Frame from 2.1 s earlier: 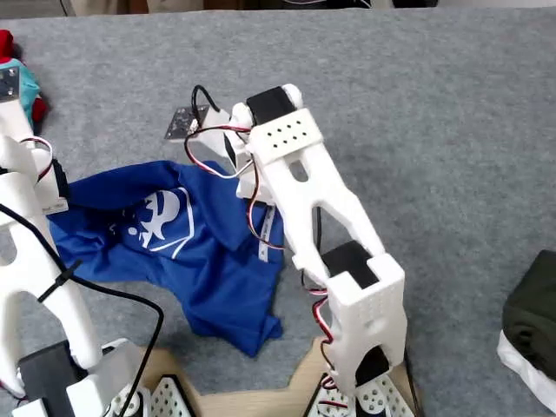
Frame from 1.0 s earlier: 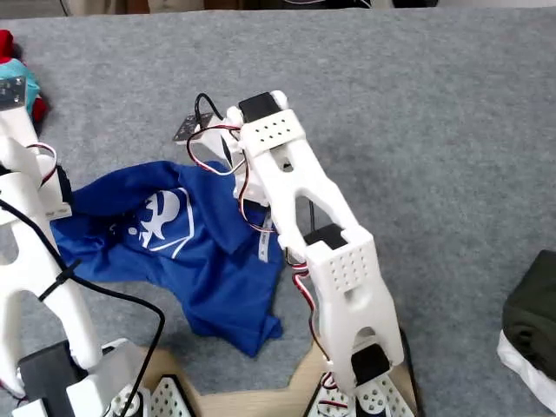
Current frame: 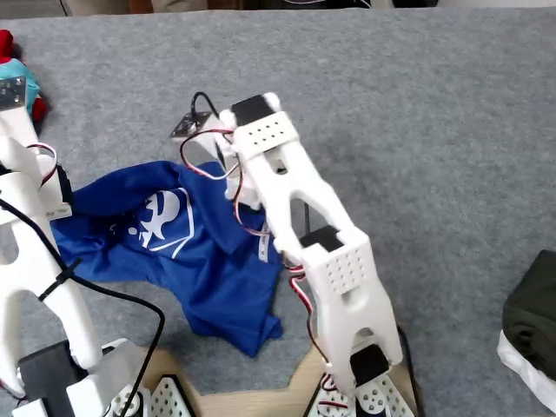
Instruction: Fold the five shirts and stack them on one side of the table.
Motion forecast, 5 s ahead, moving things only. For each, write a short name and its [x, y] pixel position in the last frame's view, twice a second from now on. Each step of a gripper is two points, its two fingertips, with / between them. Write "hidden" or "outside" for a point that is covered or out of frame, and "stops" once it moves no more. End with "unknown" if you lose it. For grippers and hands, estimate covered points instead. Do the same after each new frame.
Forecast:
blue printed T-shirt: [178, 243] [178, 243] [179, 243] [181, 230] [167, 227] [157, 233] [160, 238] [164, 245] stops
left gripper: [62, 209]/[69, 210] [62, 209]/[69, 210] [62, 209]/[69, 210] [50, 184]/[58, 185] [17, 129]/[23, 131] [1, 111]/[8, 113] [17, 134]/[25, 136] [42, 161]/[51, 163] [57, 173]/[66, 174] [54, 174]/[63, 175] [52, 175]/[60, 175]
right gripper: [247, 206]/[262, 189] [242, 206]/[250, 198] [249, 190]/[256, 183] [268, 144]/[279, 138] [319, 114]/[332, 106] [277, 164]/[295, 144] [216, 220]/[233, 191] [200, 246]/[210, 215] [198, 258]/[205, 228] [199, 259]/[205, 238] [204, 252]/[208, 243]

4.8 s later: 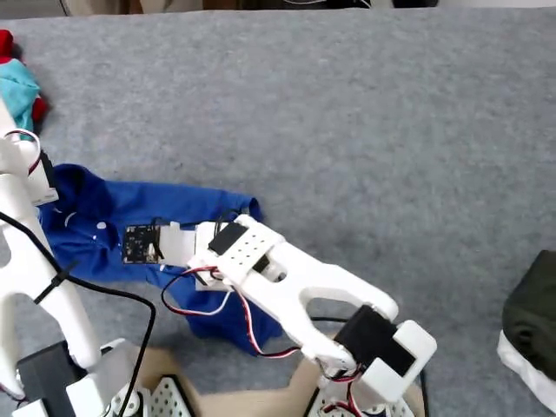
blue printed T-shirt: [166, 248] [166, 248] [167, 245] [186, 239] [229, 232] [273, 226] [281, 242] [296, 240] [259, 200] [226, 181] [220, 186]
left gripper: [52, 175]/[60, 175] [52, 175]/[60, 175] [47, 169]/[55, 170] [48, 161]/[58, 162] [69, 162]/[80, 165] [89, 164]/[103, 168] [43, 205]/[58, 210] [35, 193]/[52, 200] [22, 138]/[38, 144] [22, 112]/[38, 117] [42, 110]/[57, 115]
right gripper: [200, 258]/[204, 245] [206, 243]/[210, 235] [206, 213]/[211, 206] [245, 170]/[254, 162] [340, 137]/[353, 128] [434, 103]/[453, 93] [461, 157]/[483, 137] [490, 127]/[517, 108] [405, 38]/[430, 30] [323, 15]/[343, 12] [296, 41]/[311, 33]

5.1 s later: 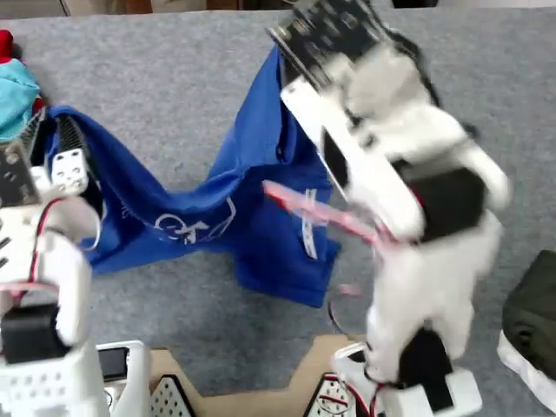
blue printed T-shirt: [219, 187] [215, 186] [214, 185] [213, 182] [213, 180] [209, 172] [205, 162] [201, 151] [200, 160] [200, 172] [200, 185]
left gripper: [46, 109]/[61, 115] [70, 112]/[84, 116] [86, 107]/[98, 109] [91, 96]/[101, 98] [92, 86]/[102, 87] outside outside outside outside outside [21, 116]/[32, 118]
right gripper: [290, 46]/[304, 37] [274, 40]/[286, 34] [268, 41]/[279, 35] [268, 40]/[280, 34] [271, 39]/[282, 32] [299, 28]/[314, 24] [334, 15]/[354, 13] [368, 3]/[394, 2] [340, 1]/[363, 0] [296, 2]/[314, 0] [252, 3]/[265, 0]

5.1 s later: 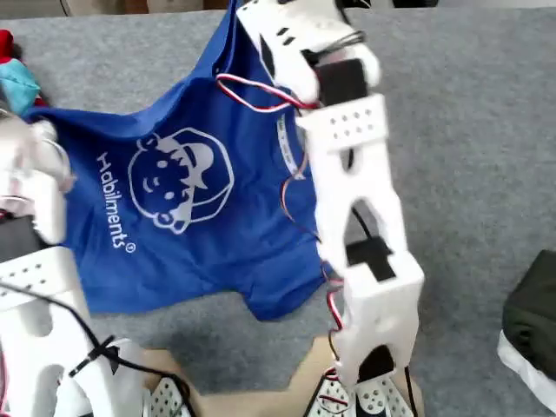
blue printed T-shirt: [200, 188] [205, 202] [210, 216] [212, 227] [209, 234] [206, 241] [208, 248] stops
left gripper: [21, 116]/[32, 118] [44, 151]/[55, 153] [68, 186]/[78, 188] [79, 217]/[89, 218] [73, 239]/[83, 241] [67, 262]/[77, 264] [51, 275]/[94, 271] [56, 236]/[102, 232] [80, 237]/[124, 232] [72, 236]/[112, 227] [56, 232]/[90, 221]
right gripper: [243, 3]/[255, 0] [259, 55]/[270, 50] [274, 106]/[284, 101] [291, 159]/[300, 153] [309, 213]/[318, 206] [327, 267]/[336, 260] [328, 290]/[355, 265] [312, 219]/[342, 197] [283, 183]/[314, 165] [282, 181]/[308, 166] [287, 180]/[308, 168]

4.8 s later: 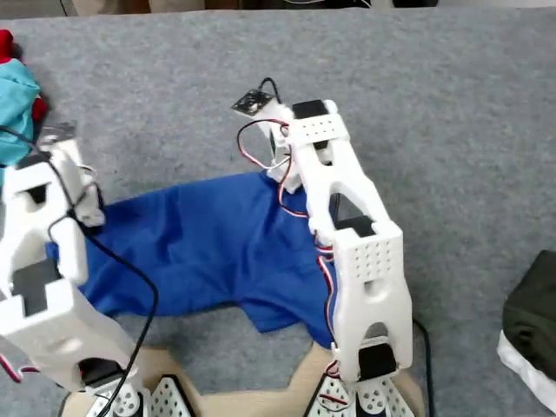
blue printed T-shirt: [208, 249] [207, 249] [205, 249] [204, 248] [204, 248] [204, 248] [204, 248] [203, 247] [201, 243] [197, 239] [191, 239]
left gripper: [61, 233]/[99, 222] [49, 230]/[77, 220] [36, 227]/[55, 219] [32, 225]/[47, 217] [34, 223]/[48, 217] [56, 264]/[73, 261] [65, 280]/[82, 277] [67, 283]/[84, 280] stops
right gripper: [285, 183]/[308, 169] [290, 176]/[308, 165] [296, 169]/[308, 161] [296, 174]/[307, 164] [292, 188]/[305, 171] [312, 278]/[323, 253] [312, 314]/[321, 292] [310, 307]/[314, 298] [308, 277]/[312, 268] [297, 242]/[301, 234] [281, 221]/[285, 212]

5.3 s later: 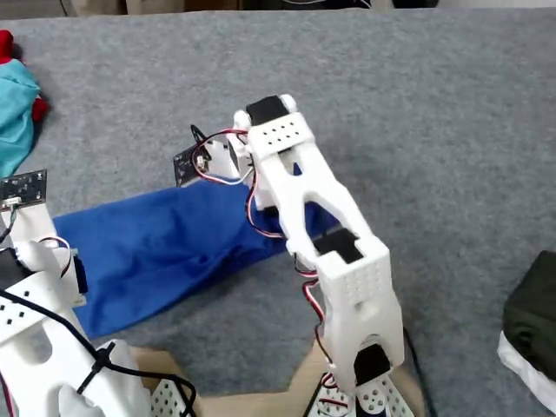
left gripper: [69, 286]/[86, 282] [69, 286]/[86, 282] [69, 286]/[86, 282] [69, 286]/[86, 282] [69, 286]/[86, 282] [69, 286]/[86, 282] [70, 289]/[87, 285] [63, 277]/[82, 273] [54, 272]/[77, 266] [45, 269]/[72, 263] [36, 266]/[68, 259]
right gripper: [271, 208]/[275, 199] [274, 215]/[279, 198] [276, 222]/[282, 196] [278, 224]/[285, 194] [279, 204]/[285, 188] [263, 185]/[268, 175] [253, 174]/[259, 158] [278, 168]/[284, 145] [290, 170]/[296, 145] [296, 174]/[302, 147] [302, 177]/[308, 150]

